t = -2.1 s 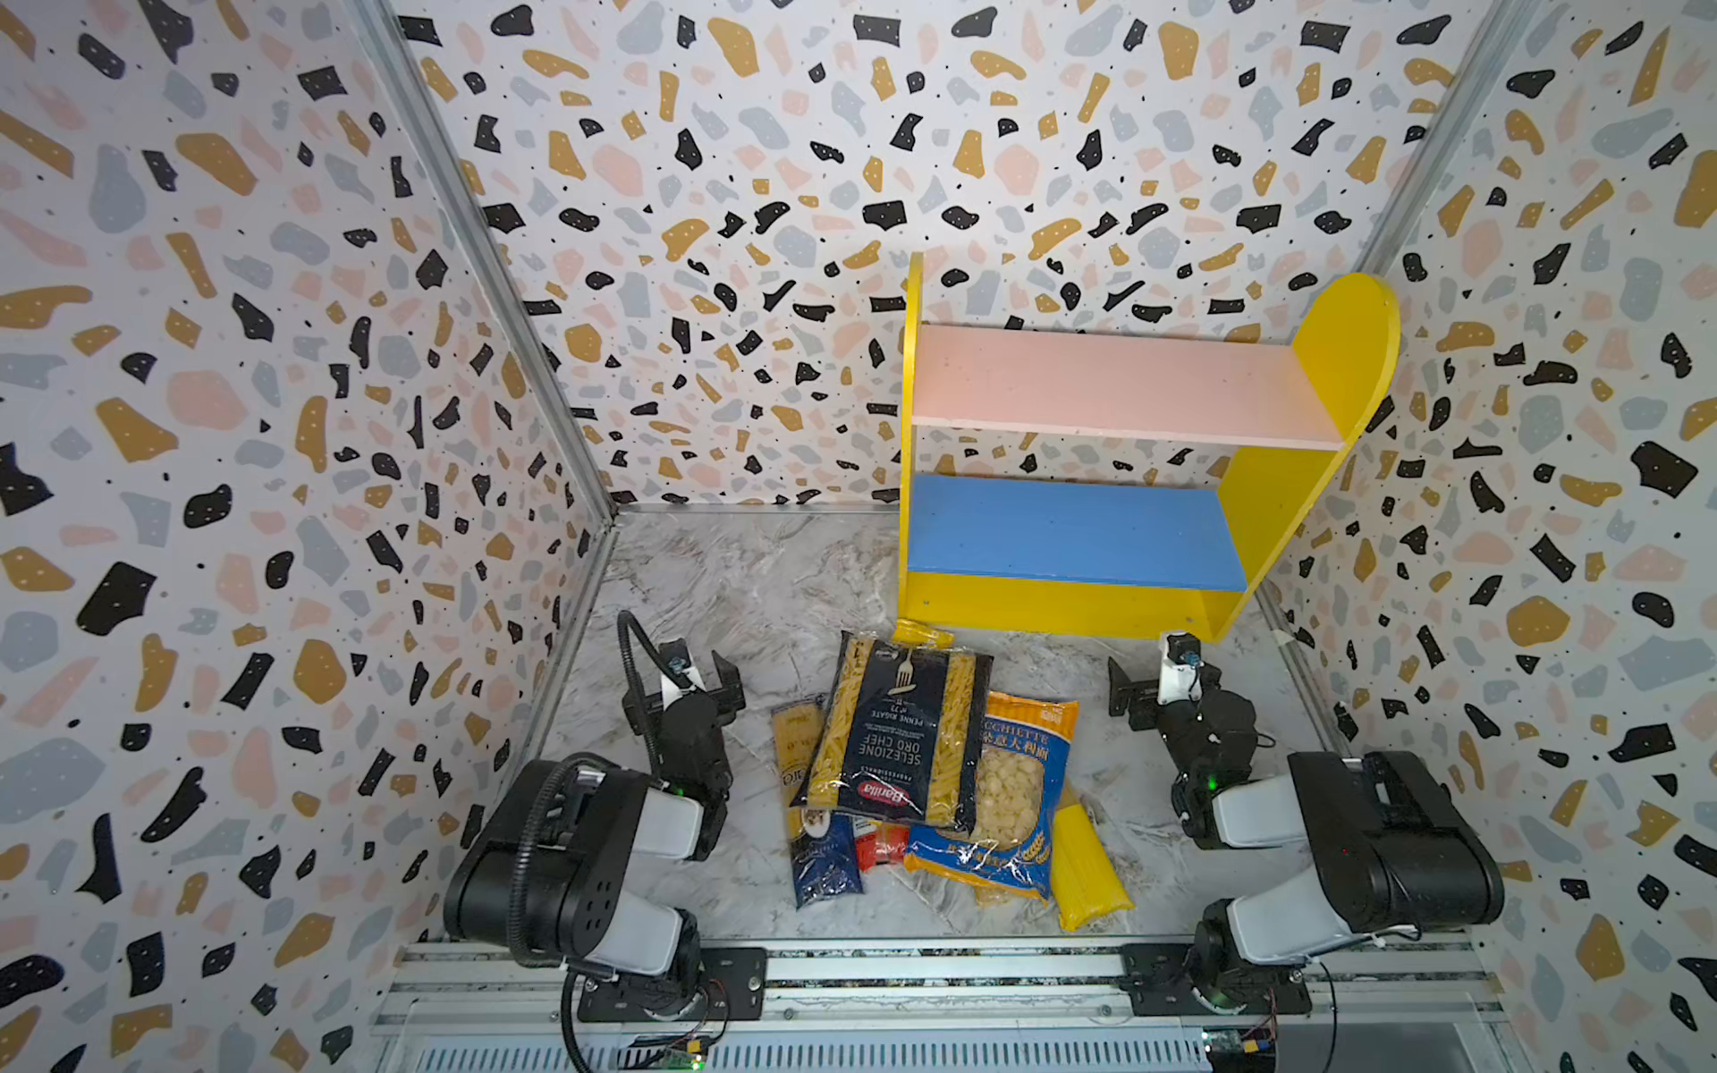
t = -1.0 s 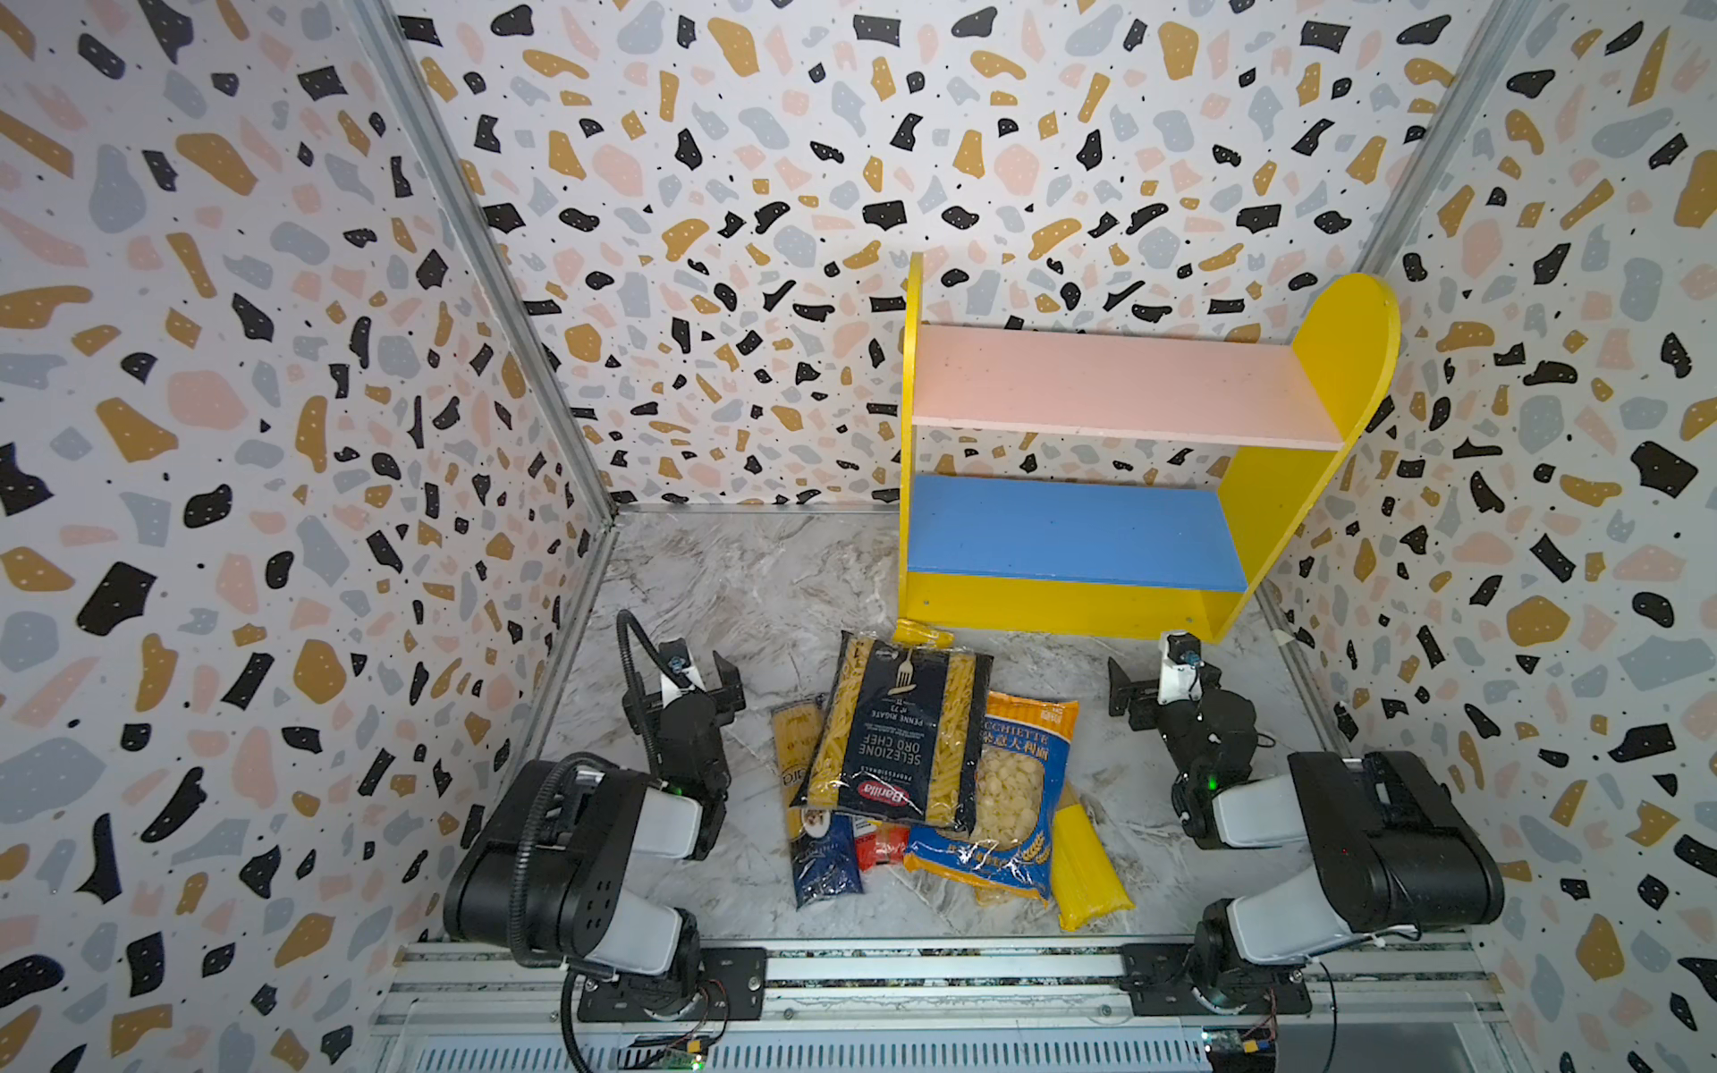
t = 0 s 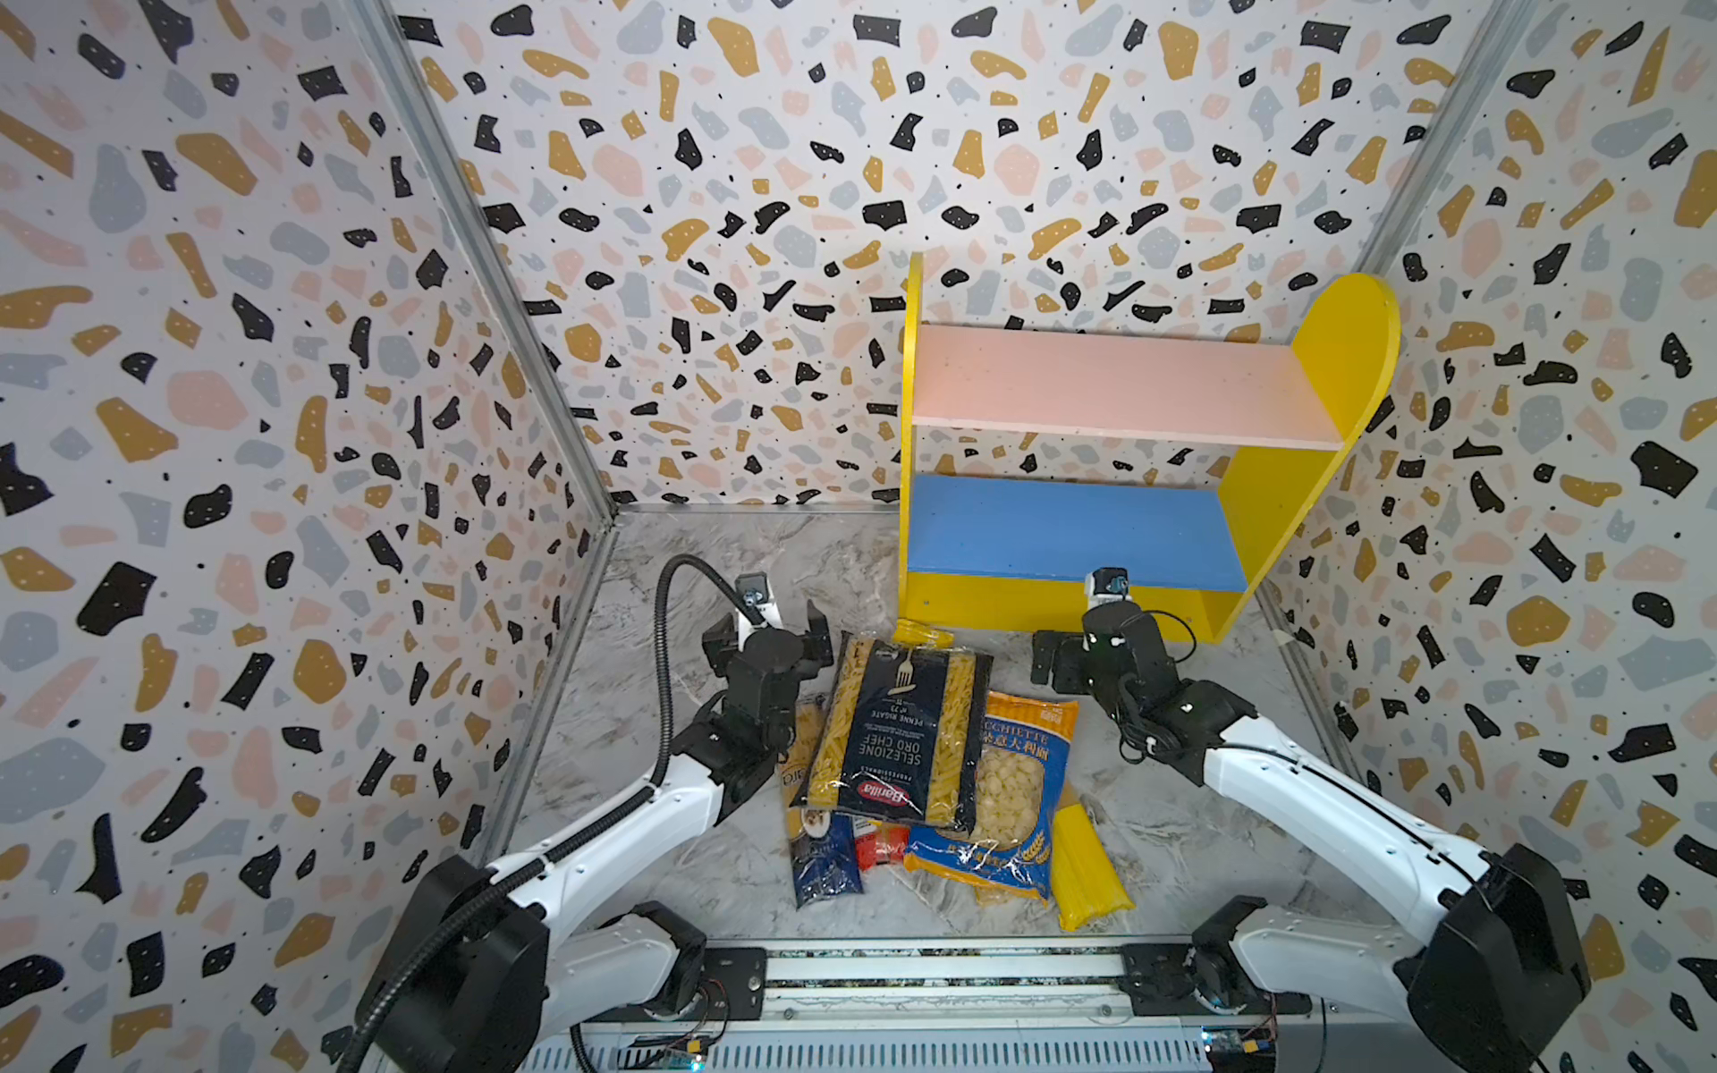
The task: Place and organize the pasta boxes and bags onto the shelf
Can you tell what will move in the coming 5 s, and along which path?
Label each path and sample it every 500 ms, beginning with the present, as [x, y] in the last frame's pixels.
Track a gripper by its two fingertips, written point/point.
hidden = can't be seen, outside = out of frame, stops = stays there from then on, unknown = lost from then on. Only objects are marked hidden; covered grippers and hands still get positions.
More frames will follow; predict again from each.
robot's left gripper: [734, 618]/[806, 605] [758, 631]/[827, 615] [747, 718]/[811, 702] [762, 747]/[803, 738] [772, 746]/[809, 740] [774, 747]/[810, 741] [774, 745]/[809, 740] [765, 743]/[808, 735] [739, 740]/[790, 726] [758, 746]/[804, 735] [784, 741]/[816, 734]
robot's right gripper: [1035, 637]/[1102, 642] [979, 715]/[1030, 716] [936, 766]/[985, 767] [910, 764]/[957, 767] [879, 765]/[920, 766] [869, 763]/[908, 765] [862, 762]/[895, 765] [872, 764]/[893, 765] [879, 769]/[900, 769] [884, 768]/[904, 772] [872, 756]/[893, 766]

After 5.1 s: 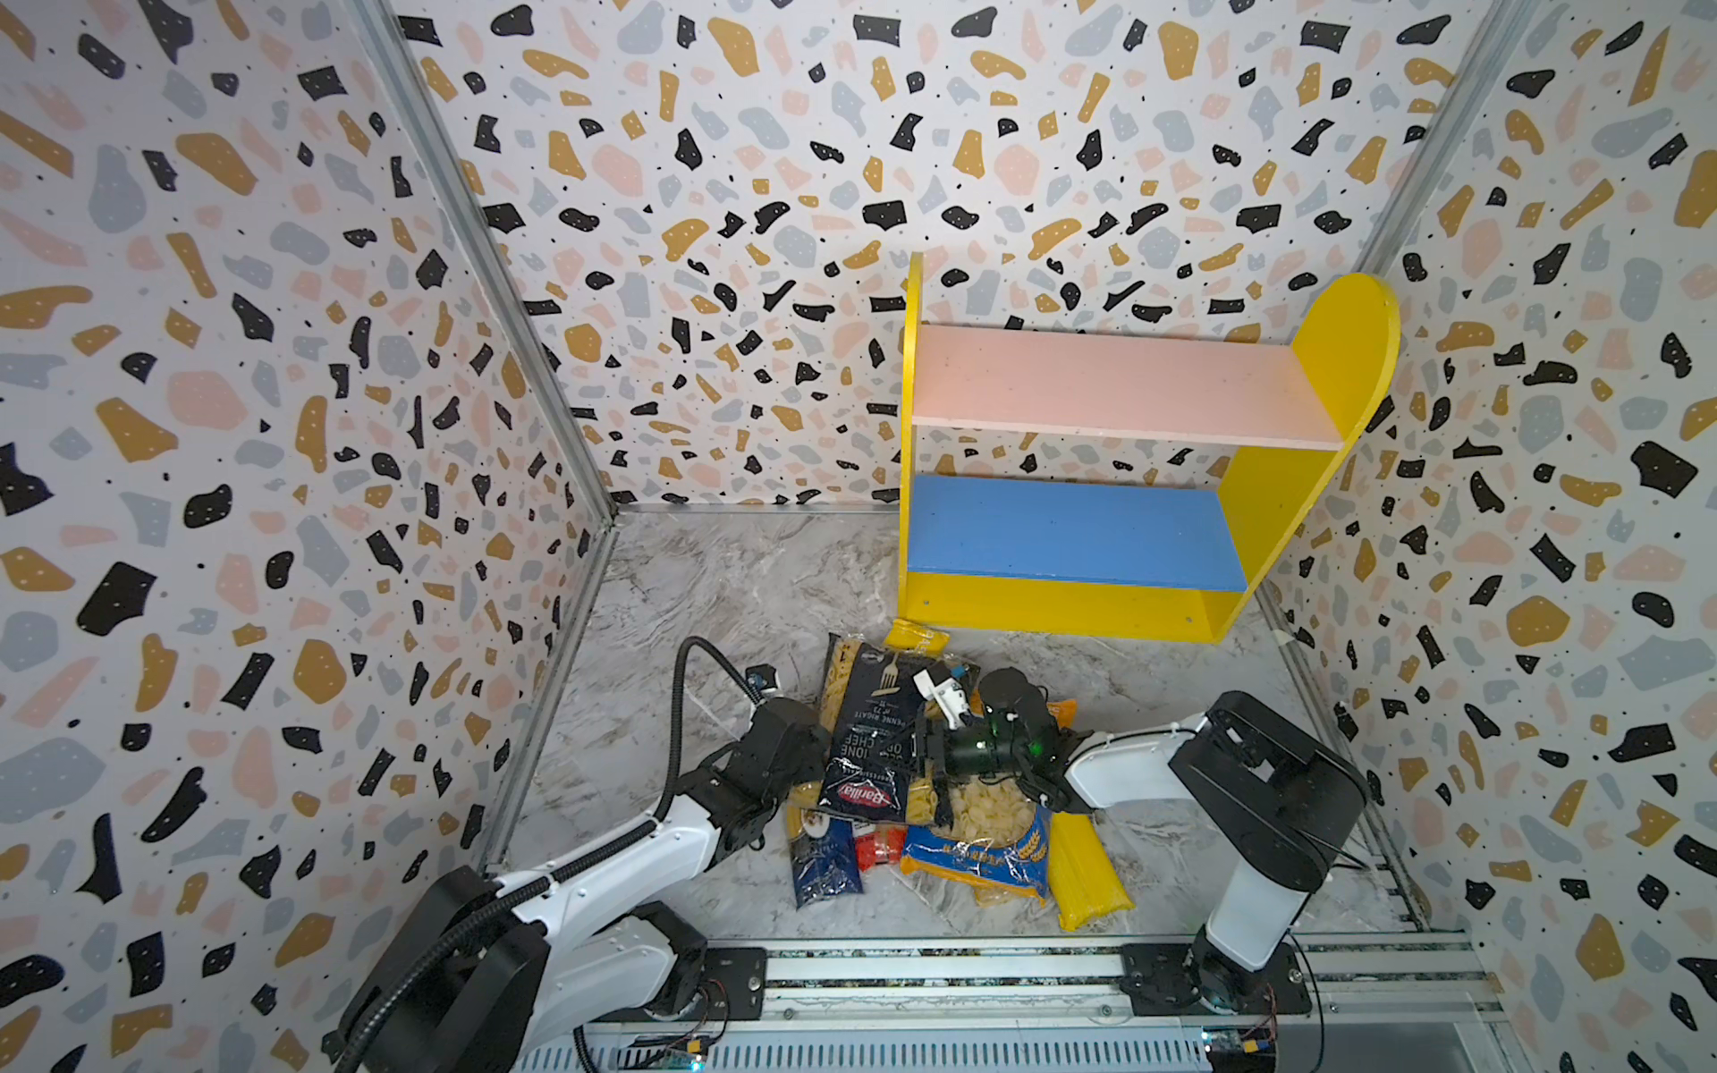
dark Barilla pasta bag: [880, 730] [881, 721] [888, 731] [912, 732] [946, 710] [963, 675] [969, 638] [982, 596] [1011, 552] [1027, 496] [1056, 446]
robot's left gripper: [786, 739]/[817, 732] [787, 729]/[817, 722] [766, 742]/[804, 733] [751, 745]/[792, 734] [753, 747]/[794, 736] [762, 735]/[803, 724] [769, 702]/[829, 688] [785, 680]/[853, 670] [836, 639]/[902, 634] [895, 578]/[963, 577] [894, 580]/[964, 581]
robot's right gripper: [871, 755]/[890, 765] [877, 752]/[885, 756] [890, 754]/[898, 757] [919, 759]/[928, 758] [953, 721]/[964, 720] [962, 678]/[972, 678] [967, 638]/[978, 636] [990, 605]/[1001, 602] [1025, 564]/[1036, 558] [1021, 485]/[1034, 478] [1066, 446]/[1079, 445]

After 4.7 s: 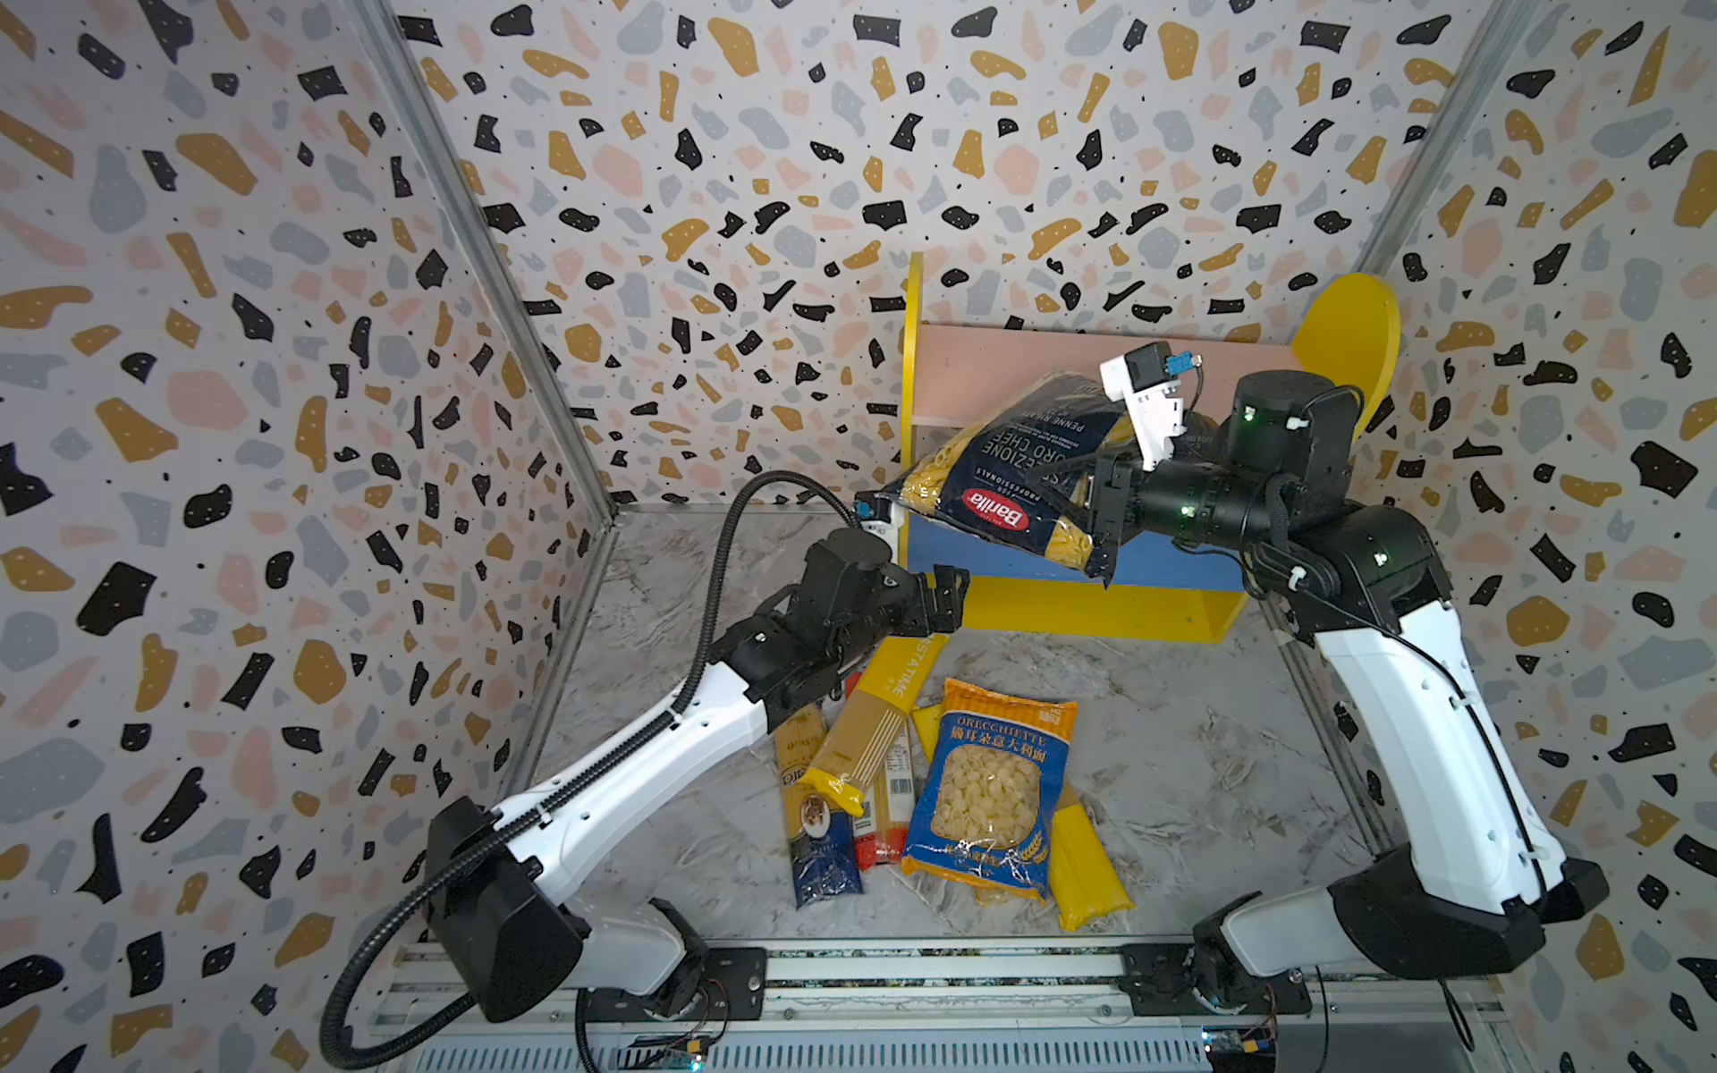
dark Barilla pasta bag: [1030, 472] [1073, 429] [1060, 407] [1038, 394] [1048, 385] [1123, 376] [1213, 368] stops
robot's left gripper: [897, 577]/[966, 578] [893, 582]/[962, 584] [888, 582]/[959, 586] [880, 590]/[950, 594] [869, 596]/[940, 601] [867, 600]/[938, 605] [868, 600]/[939, 605] [873, 603]/[943, 608] [882, 606]/[950, 611] [870, 607]/[939, 612] [867, 606]/[936, 611]
robot's right gripper: [1030, 473]/[1043, 469] [1077, 426]/[1090, 426] [1065, 398]/[1078, 400] [1023, 395]/[1041, 394] [1006, 392]/[1028, 390] [1088, 359]/[1109, 362] [1191, 349]/[1208, 358] [1198, 341]/[1237, 375] [1208, 363]/[1242, 394] [1213, 370]/[1236, 390] [1202, 372]/[1225, 391]

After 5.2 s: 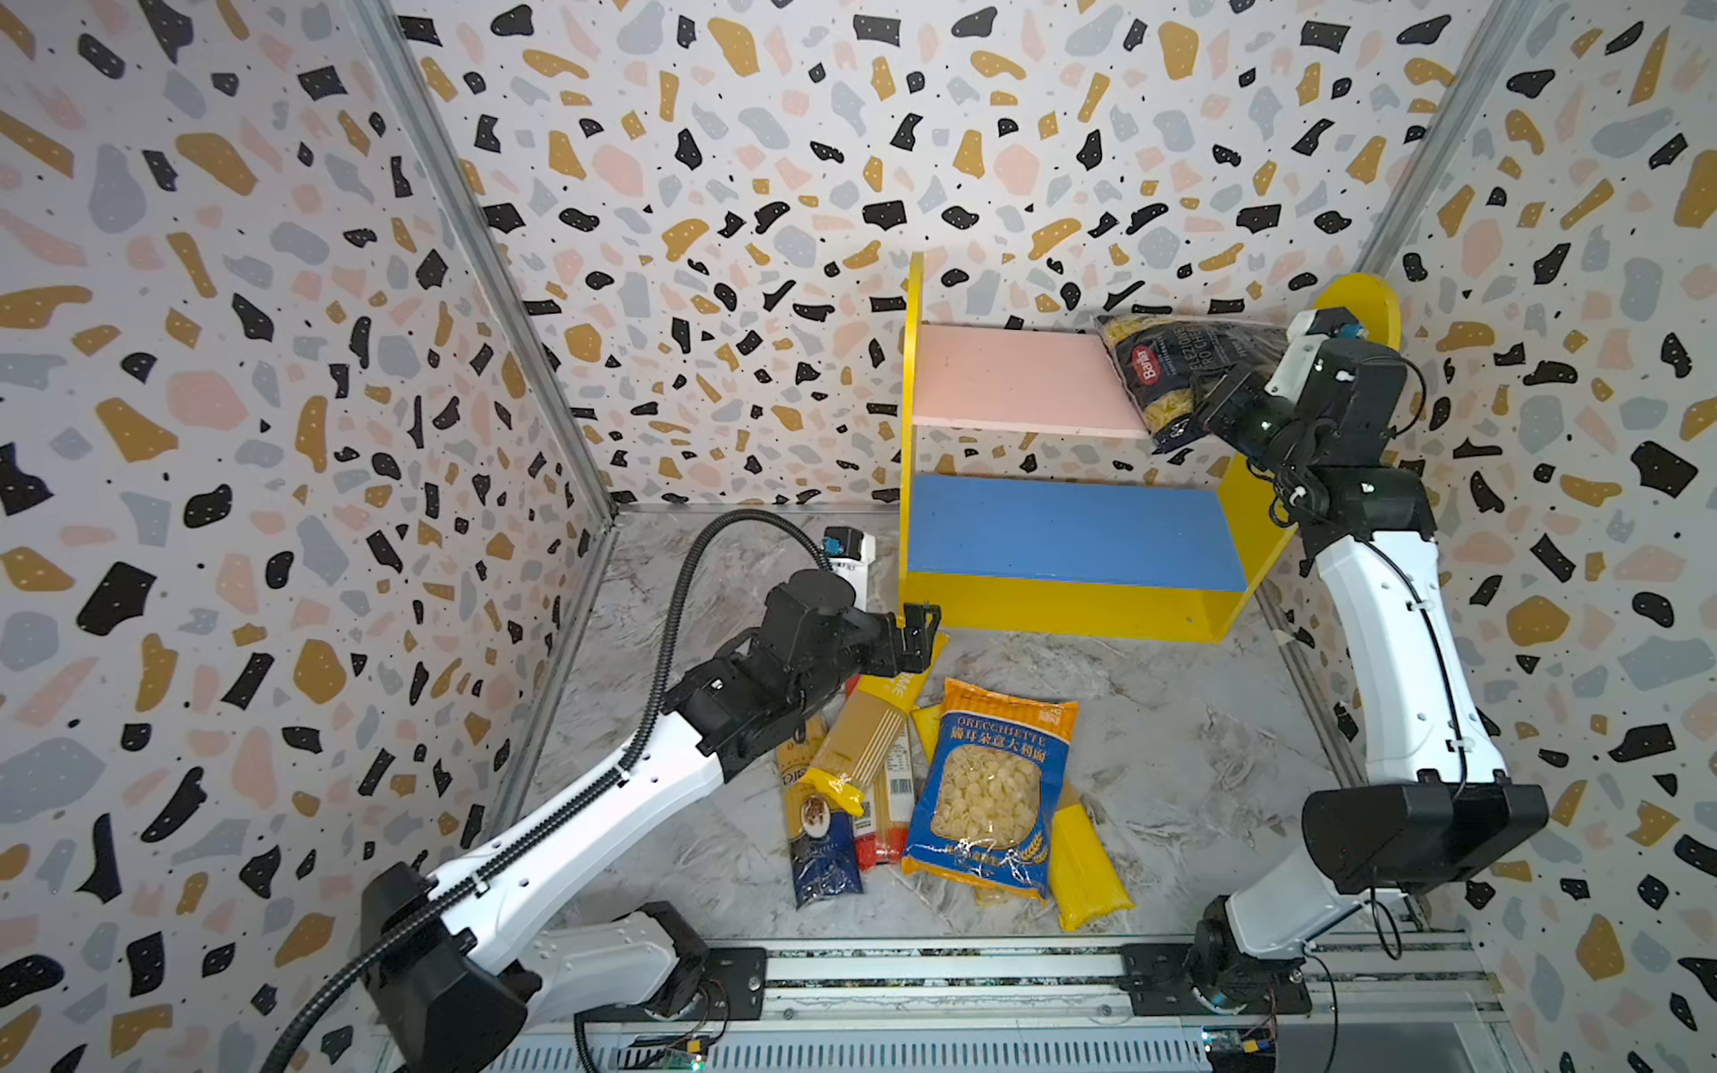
robot's left gripper: [867, 608]/[936, 612] [864, 617]/[933, 622] [851, 620]/[921, 625] [832, 658]/[901, 661] [809, 711]/[876, 713] [804, 737]/[870, 737] [817, 777]/[880, 779] [836, 785]/[897, 789] [846, 787]/[900, 792] [872, 809]/[927, 819] [886, 821]/[934, 832]
robot's right gripper: [1197, 375]/[1218, 393] [1188, 385]/[1231, 416] [1203, 400]/[1250, 433] [1200, 475]/[1252, 500] [1149, 583]/[1203, 602] [1126, 663]/[1181, 680] [1095, 725]/[1147, 739] [1063, 770]/[1114, 784] [1038, 796]/[1085, 809] [1026, 816]/[1072, 828] [1014, 818]/[1056, 830]

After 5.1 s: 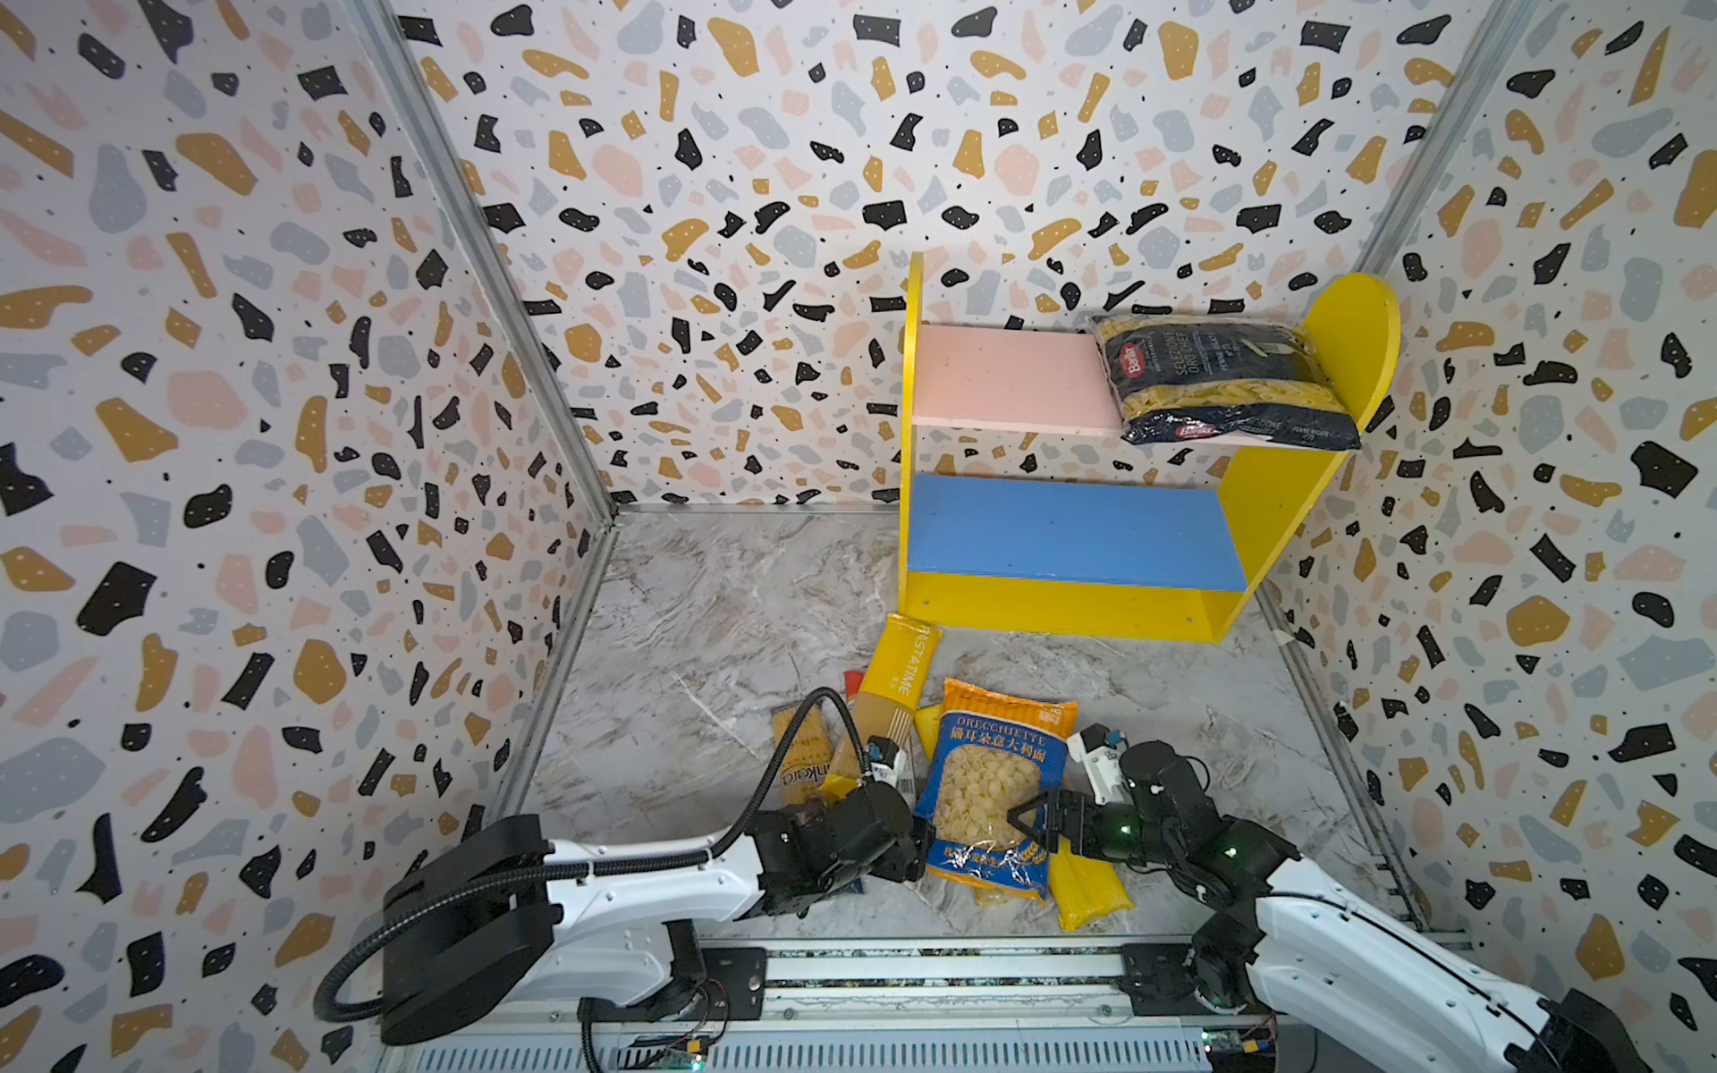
blue and orange orecchiette bag: [993, 789] [990, 787] [986, 783] [981, 780] [976, 778] [974, 778] [972, 776] [973, 771] [978, 746] [983, 704] [987, 635]
robot's left gripper: [886, 821]/[934, 832] [891, 819]/[937, 830] [902, 815]/[945, 826] [910, 812]/[953, 824] [914, 811]/[954, 823] [914, 812]/[953, 823] [899, 805]/[948, 819] [836, 783]/[896, 793] [795, 780]/[867, 787] [800, 756]/[874, 764] [799, 741]/[875, 753]
robot's right gripper: [1010, 818]/[1052, 829] [994, 810]/[1032, 820] [976, 803]/[1010, 810] [963, 805]/[994, 811] [955, 796]/[984, 805] [958, 797]/[980, 804] [962, 792]/[971, 793] [970, 782]/[977, 783] [978, 760]/[984, 760] [983, 716]/[989, 713] [988, 654]/[993, 649]

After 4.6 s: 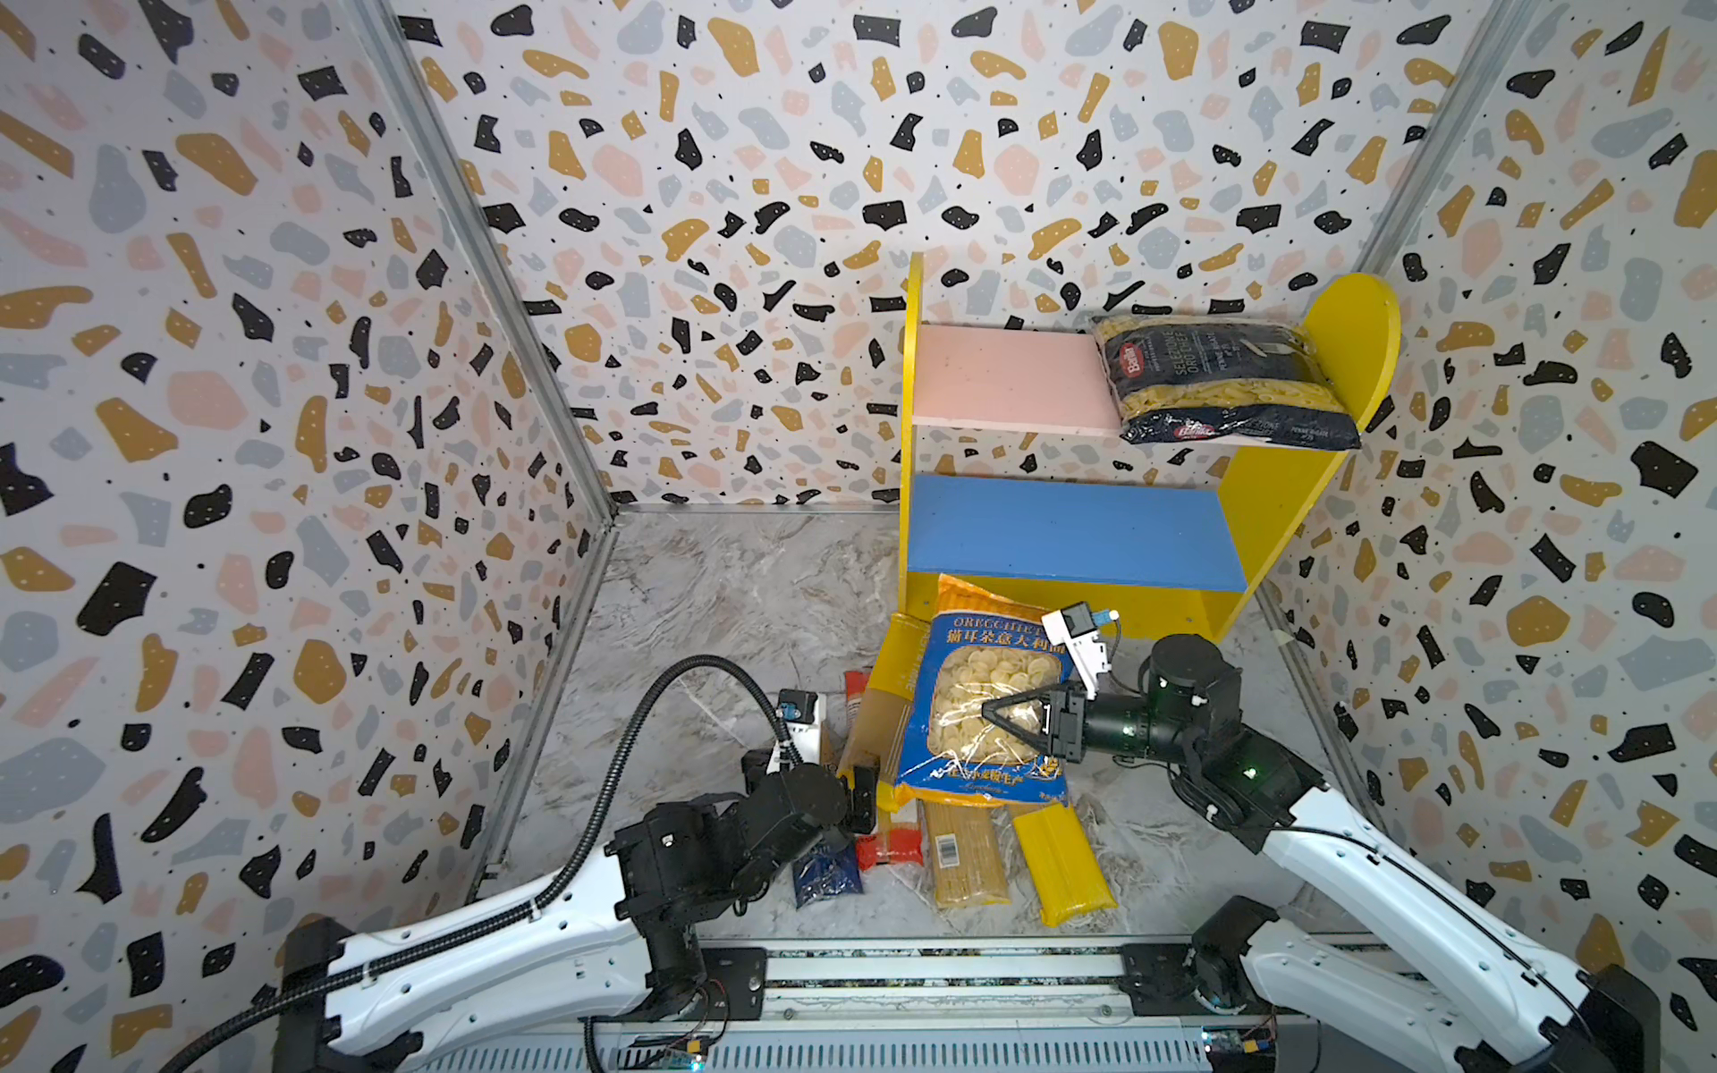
blue and orange orecchiette bag: [985, 695] [987, 620] [1007, 528] [1036, 445] [1049, 354] [1022, 335] [1021, 348] [1020, 360] [1021, 369] stops
robot's left gripper: [801, 752]/[875, 761] [800, 741]/[875, 753] [809, 725]/[885, 739] [821, 710]/[898, 727] [834, 701]/[911, 719] [828, 692]/[904, 707] [833, 687]/[906, 700] stops
robot's right gripper: [985, 708]/[991, 705] [986, 640]/[991, 634] [989, 566]/[997, 561] [1025, 457]/[1034, 455] [1041, 364]/[1050, 365] [1027, 335]/[1033, 339] [1029, 328]/[1041, 338] [1035, 329]/[1056, 338] [1069, 340]/[1096, 350] [1088, 348]/[1125, 359] [1058, 354]/[1101, 358]

